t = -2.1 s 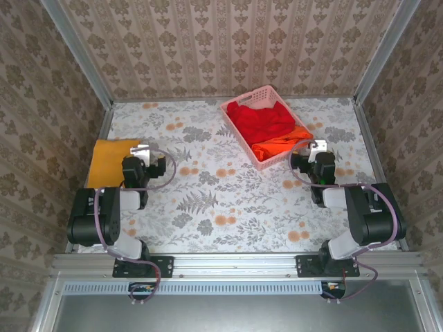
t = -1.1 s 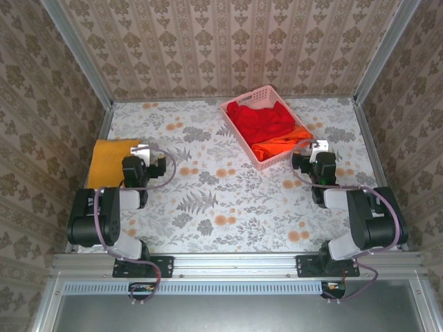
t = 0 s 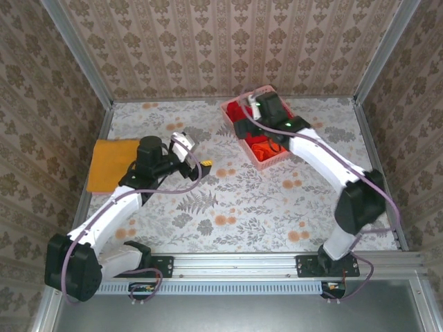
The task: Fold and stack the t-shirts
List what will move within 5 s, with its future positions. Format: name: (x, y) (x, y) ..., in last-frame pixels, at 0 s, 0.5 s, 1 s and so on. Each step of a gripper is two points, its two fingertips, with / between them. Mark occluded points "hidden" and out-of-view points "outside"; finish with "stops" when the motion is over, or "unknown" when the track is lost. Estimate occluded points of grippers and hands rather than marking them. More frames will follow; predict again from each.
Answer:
pink plastic basket: (266, 127) (266, 127) (283, 128) (312, 128) (341, 129) (347, 127) stops
red t-shirt: (260, 122) (260, 122) (278, 122) (308, 122) (337, 122) (342, 120) stops
orange t-shirt: (280, 144) (280, 144) (295, 144) (320, 145) (344, 145) (351, 143) stops
robot's left gripper: (195, 141)/(211, 161) (200, 149)/(216, 169) (197, 148)/(215, 167) (202, 150)/(218, 168) (204, 149)/(220, 168) (206, 147)/(221, 166) (213, 147)/(228, 167) (217, 145)/(231, 165) (214, 143)/(229, 164) (218, 142)/(232, 163) (218, 142)/(232, 163)
robot's right gripper: (241, 126)/(265, 118) (235, 135)/(245, 131) (247, 137)/(248, 137) (288, 134)/(289, 134) (311, 131)/(312, 130) (311, 128)/(321, 127) (329, 115)/(346, 122) (332, 128)/(339, 132) (350, 106)/(350, 106) (339, 114)/(353, 122) (334, 135)/(340, 138)

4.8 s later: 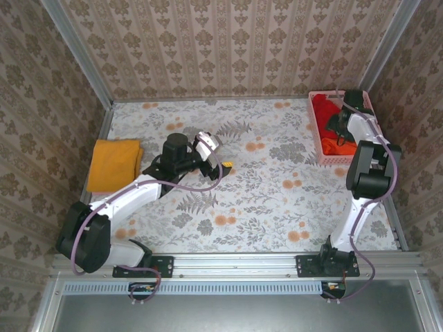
red t-shirt: (342, 120) (341, 120) (337, 117) (322, 102) (258, 107) (230, 146) (227, 156) (226, 156) (226, 156) (229, 156) (233, 157)
robot's left gripper: (218, 142)/(232, 163) (217, 141)/(231, 162) (217, 141)/(231, 162) (210, 136)/(226, 156) (175, 125)/(196, 138) (157, 144)/(180, 143) (160, 172)/(178, 158) (161, 177)/(177, 160) (172, 183)/(187, 168) (183, 183)/(190, 175) (185, 166)/(186, 166)
robot's right gripper: (332, 128)/(347, 136) (338, 132)/(338, 132) (350, 102)/(350, 102) (342, 61)/(342, 61) (267, 57)/(267, 57) (274, 114)/(290, 119) (235, 157)/(249, 157) (241, 160)/(241, 160) (248, 155)/(248, 155) (268, 162)/(269, 162) (282, 161)/(284, 161)

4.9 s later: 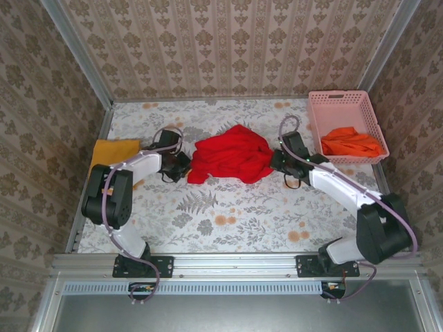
red t-shirt: (232, 156) (237, 160) (238, 160) (234, 160) (211, 135) (211, 126) (212, 121) (215, 132) (218, 143) (221, 148) (225, 146)
robot's left gripper: (189, 171)/(189, 171) (174, 151)/(174, 151) (173, 153)/(173, 153) (165, 147)/(165, 147) (126, 104)/(126, 104) (91, 91)/(91, 91) (67, 63)/(67, 63) (48, 54)/(48, 54) (95, 60)/(95, 60) (157, 76)/(157, 76) (154, 115)/(168, 97)
robot's right gripper: (276, 160)/(276, 161) (290, 161)/(301, 165) (252, 163)/(263, 163) (258, 152)/(259, 152) (303, 90)/(303, 90) (315, 70)/(315, 70) (327, 33)/(327, 33) (335, 34)/(336, 34) (317, 76)/(317, 76) (312, 107)/(312, 107) (292, 119)/(315, 122)

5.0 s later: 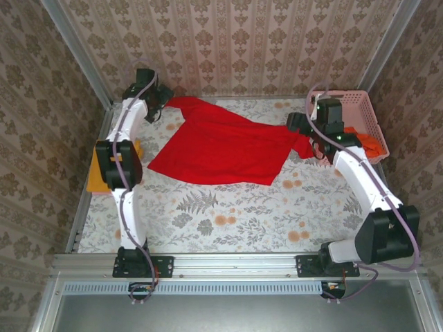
red t-shirt: (225, 146) (225, 146) (224, 146) (224, 147) (222, 147) (221, 147) (221, 147) (221, 147) (213, 150) (203, 153) (203, 153)
robot's left gripper: (154, 114)/(168, 97) (183, 158)/(192, 146) (187, 165)/(193, 157) (178, 153)/(185, 146) (170, 144)/(179, 136) (171, 152)/(186, 135) (197, 173)/(211, 160) (210, 178)/(212, 175) (193, 176)/(193, 176) (174, 173)/(182, 168) (185, 189)/(193, 181)
robot's right gripper: (293, 118)/(315, 122) (261, 152)/(278, 151) (259, 164)/(268, 163) (249, 187)/(257, 186) (239, 182)/(253, 180) (252, 152)/(267, 148) (243, 157)/(252, 153) (256, 150)/(256, 150) (275, 141)/(277, 141) (237, 166)/(247, 160) (221, 169)/(227, 164)

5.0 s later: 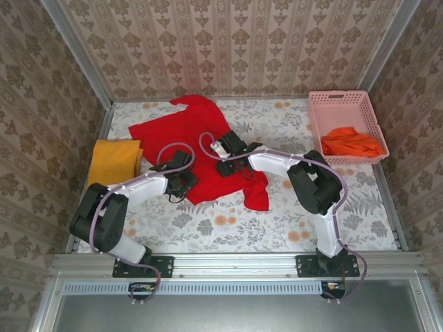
red t-shirt: (203, 153) (203, 153) (203, 155) (204, 157) (204, 157) (205, 157) (208, 157) stops
robot's left gripper: (185, 189)/(193, 182) (185, 190)/(191, 184) (175, 190)/(181, 183) (171, 193)/(177, 187) (169, 194)/(176, 188) (169, 194)/(175, 188) (168, 194)/(174, 188) (167, 194)/(175, 188) (141, 187)/(151, 174) (132, 200)/(144, 181) (133, 202)/(145, 183)
robot's right gripper: (221, 169)/(227, 164) (228, 165)/(228, 165) (264, 139)/(264, 139) (258, 151)/(274, 146) (223, 195)/(233, 186) (235, 199)/(235, 199) (302, 187)/(302, 187) (291, 189)/(313, 192) (216, 191)/(231, 177) (180, 210)/(185, 196) (189, 182)/(189, 182)

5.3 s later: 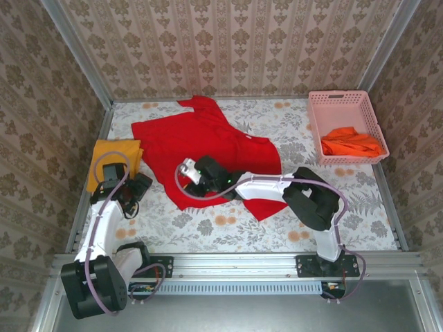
robot's left gripper: (135, 202)/(147, 183) (135, 202)/(147, 183) (137, 202)/(150, 183) (143, 200)/(157, 182) (138, 200)/(151, 182) (137, 200)/(150, 181) (137, 200)/(150, 181) (129, 202)/(141, 182) (128, 204)/(142, 184) (139, 230)/(152, 209) (145, 233)/(153, 218)
robot's right gripper: (186, 187)/(193, 176) (181, 204)/(183, 200) (194, 170)/(194, 170) (215, 167)/(228, 163) (193, 181)/(200, 174) (202, 180)/(202, 180) (197, 179)/(197, 179) (168, 203)/(168, 203) (171, 209)/(181, 197) (226, 178)/(241, 174) (232, 175)/(247, 171)

